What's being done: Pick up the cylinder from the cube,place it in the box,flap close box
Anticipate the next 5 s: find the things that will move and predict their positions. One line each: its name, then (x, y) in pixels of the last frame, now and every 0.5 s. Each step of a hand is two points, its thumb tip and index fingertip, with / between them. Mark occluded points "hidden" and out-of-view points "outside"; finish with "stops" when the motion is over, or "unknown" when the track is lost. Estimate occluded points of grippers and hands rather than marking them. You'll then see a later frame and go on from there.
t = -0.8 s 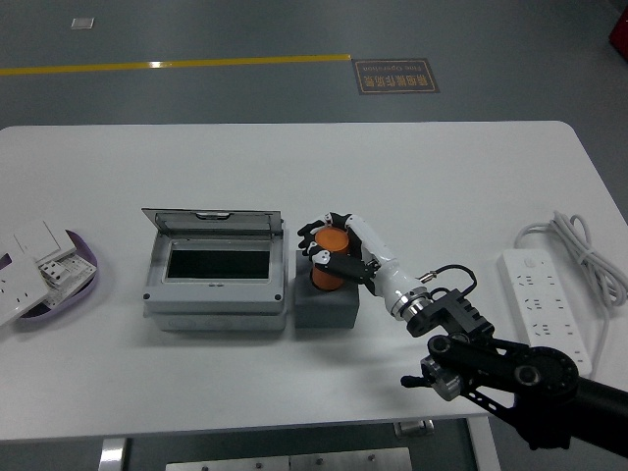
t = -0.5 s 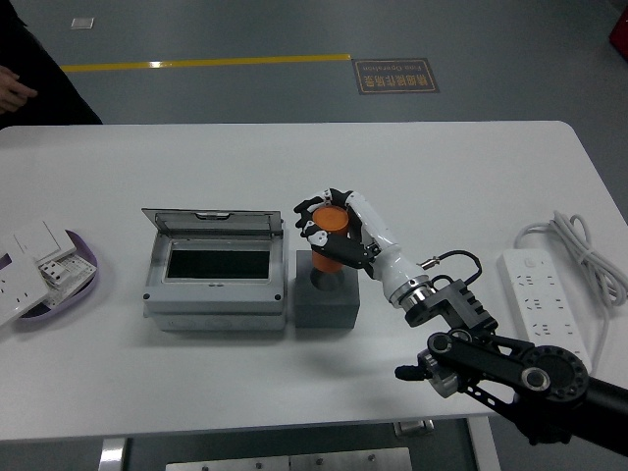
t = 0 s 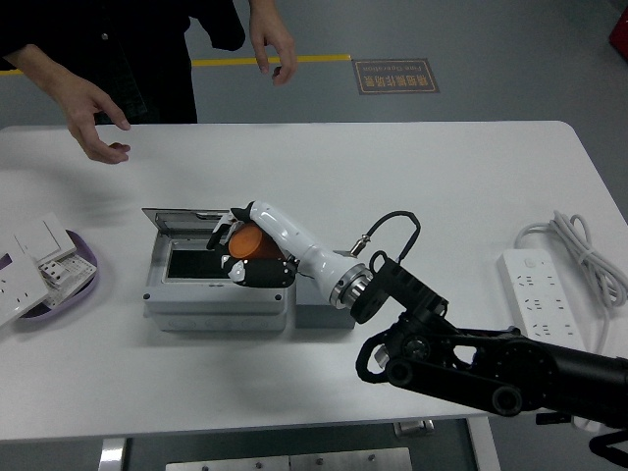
orange cylinder: (256, 249) (250, 256) (241, 263) (237, 264) (232, 263) (225, 264) (223, 270) stops
transparent hinged box lid: (214, 221) (216, 212) (217, 208) (217, 208) (217, 208) (216, 209) (215, 212) (215, 231) (217, 257) stops
white and black robot hand: (224, 261)/(209, 246) (220, 267)/(209, 250) (208, 275)/(199, 256) (204, 275)/(189, 250) (193, 278)/(184, 239) (175, 270)/(181, 215) (182, 227)/(192, 172) (194, 247)/(204, 195) (213, 257)/(220, 207) (291, 197)/(299, 159) (363, 153)/(369, 132)
human hand on the left: (129, 128)/(127, 159) (171, 170)/(148, 216) (191, 186)/(157, 239) (192, 186)/(157, 239) (193, 186)/(157, 239) (194, 186)/(157, 239) (194, 187)/(157, 239) (190, 191)/(146, 241) (182, 195)/(129, 242) outside outside
human hand on the right: (265, 73)/(278, 83) (255, 154)/(288, 185) (254, 186)/(290, 233) (255, 186)/(289, 237) (255, 186)/(289, 236) (256, 186)/(290, 236) (257, 184)/(291, 237) (257, 191)/(294, 235) (217, 167)/(248, 189) (157, 118)/(172, 130) outside

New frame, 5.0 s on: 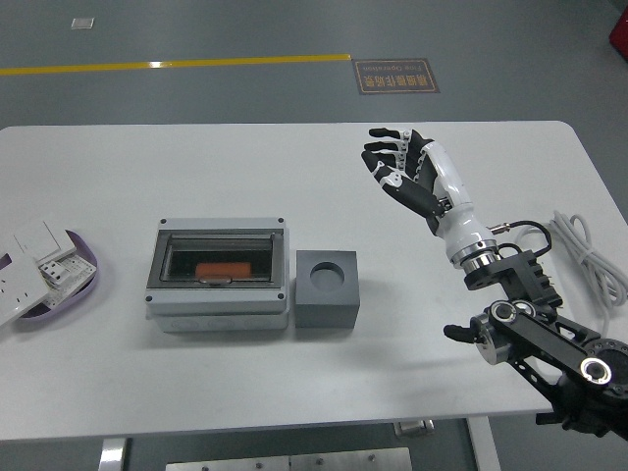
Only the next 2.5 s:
white and black robot hand: (363, 153)/(369, 132) (353, 198)/(363, 168) (361, 188)/(372, 157) (370, 178)/(382, 147) (378, 174)/(390, 145) (383, 179)/(394, 153)

